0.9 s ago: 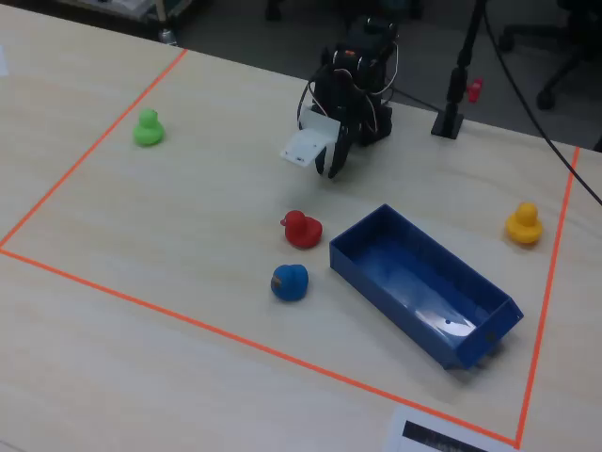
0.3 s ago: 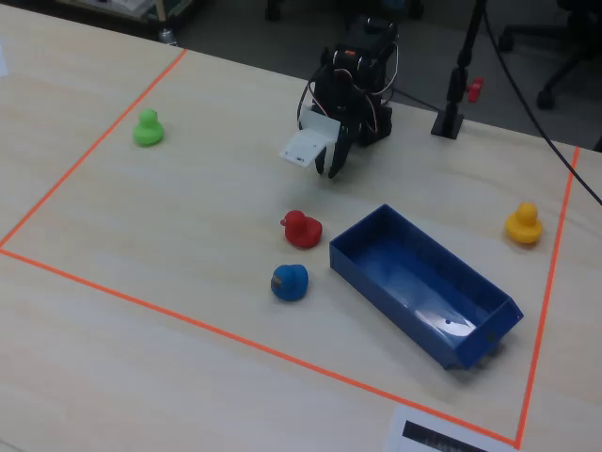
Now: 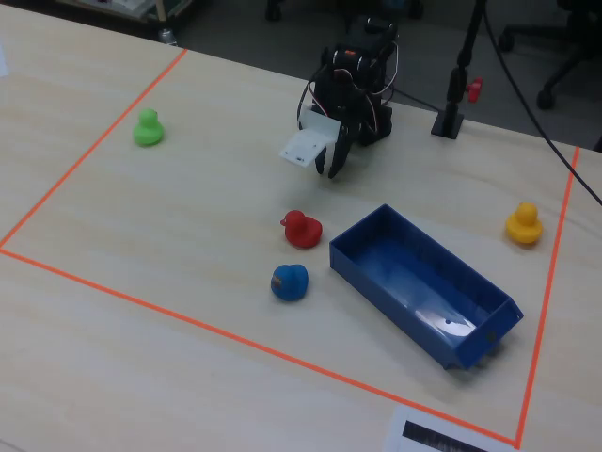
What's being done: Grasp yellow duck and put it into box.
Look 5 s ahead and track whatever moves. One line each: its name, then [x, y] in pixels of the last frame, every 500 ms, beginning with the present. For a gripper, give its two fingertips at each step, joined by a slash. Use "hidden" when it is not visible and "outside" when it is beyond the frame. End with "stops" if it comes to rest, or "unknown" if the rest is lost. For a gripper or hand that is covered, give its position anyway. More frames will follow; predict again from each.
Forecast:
gripper: [323, 176]/[327, 178] [323, 176]/[327, 178] [323, 176]/[327, 178] [323, 176]/[327, 178] [323, 176]/[327, 178] [323, 176]/[327, 178] [323, 177]/[333, 181] [325, 168]/[342, 174] [387, 143]/[435, 154] [487, 158]/[544, 167] [510, 187]/[569, 191]

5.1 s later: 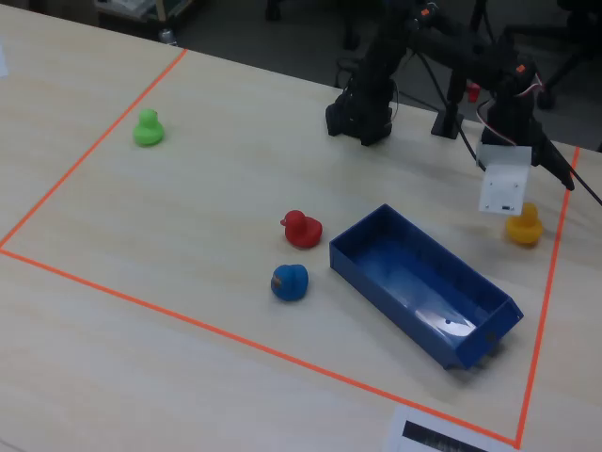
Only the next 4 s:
yellow rubber duck: [524, 224] [523, 225] [511, 224] [477, 221] [442, 219] [414, 230] [406, 264] [401, 258] [401, 258]
gripper: [508, 193]/[567, 197] [500, 213]/[556, 217] [502, 221]/[518, 222] [484, 208]/[489, 209] [358, 196]/[362, 197] [408, 219]/[412, 221] [403, 227]/[438, 239] [362, 160]/[362, 160] [326, 177]/[326, 177]

